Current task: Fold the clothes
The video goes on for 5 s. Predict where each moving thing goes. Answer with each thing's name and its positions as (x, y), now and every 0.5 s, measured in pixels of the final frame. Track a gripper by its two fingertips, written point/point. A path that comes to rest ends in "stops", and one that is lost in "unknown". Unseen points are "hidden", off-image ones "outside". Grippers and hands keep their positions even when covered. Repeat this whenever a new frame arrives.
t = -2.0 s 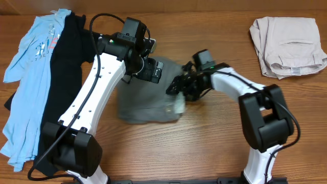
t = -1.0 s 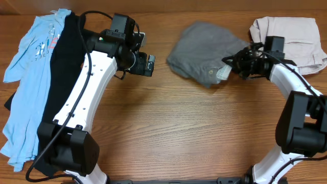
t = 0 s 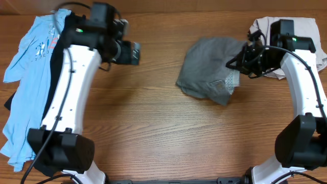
gray shorts: (211, 69) (197, 76) (183, 83) (182, 80) (182, 80) (182, 80) (179, 81) (186, 69) (220, 37) (258, 9) (296, 3)
robot's left gripper: (113, 57)/(139, 58) (58, 50)/(86, 42) (57, 50)/(84, 41) (58, 50)/(85, 41) (58, 51)/(85, 42) (59, 51)/(86, 42) (64, 49)/(92, 42) stops
robot's right gripper: (227, 66)/(227, 66) (166, 85)/(166, 85) (174, 80)/(174, 80) (189, 76)/(189, 76) (194, 76)/(212, 82) (199, 75)/(220, 80) (194, 83)/(203, 84) (194, 74)/(194, 75) (233, 17)/(233, 18) outside outside

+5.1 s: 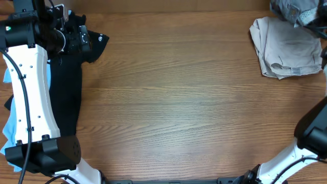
gray shorts: (303, 2) (295, 30) (295, 35) (295, 39) (296, 41) stops
robot's left gripper: (65, 50)/(92, 43) (75, 52)/(100, 45) (79, 54)/(104, 48) (79, 53)/(104, 48) (78, 52)/(104, 47) stops
robot's right gripper: outside (304, 35)/(304, 36) (295, 47)/(302, 68) (312, 2)/outside (290, 38)/(310, 46) (301, 22)/(324, 31) (275, 3)/(303, 4) (239, 39)/(259, 51) (238, 49)/(255, 68) (233, 39)/(258, 35) (238, 73)/(268, 62)

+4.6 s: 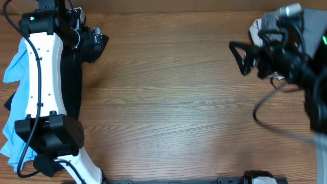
robot's left gripper: (77, 50)/(103, 45) (77, 50)/(103, 45) (77, 50)/(103, 45) (77, 50)/(103, 45) (77, 50)/(103, 45) (77, 50)/(103, 45) (75, 47)/(101, 42) (22, 60)/(68, 56) (60, 83)/(96, 85) (84, 100)/(113, 104) (90, 107)/(117, 110)
robot's right gripper: (232, 46)/(259, 33) (238, 77)/(268, 70) (239, 94)/(267, 93) (236, 102)/(262, 101) (233, 104)/(258, 103) stops

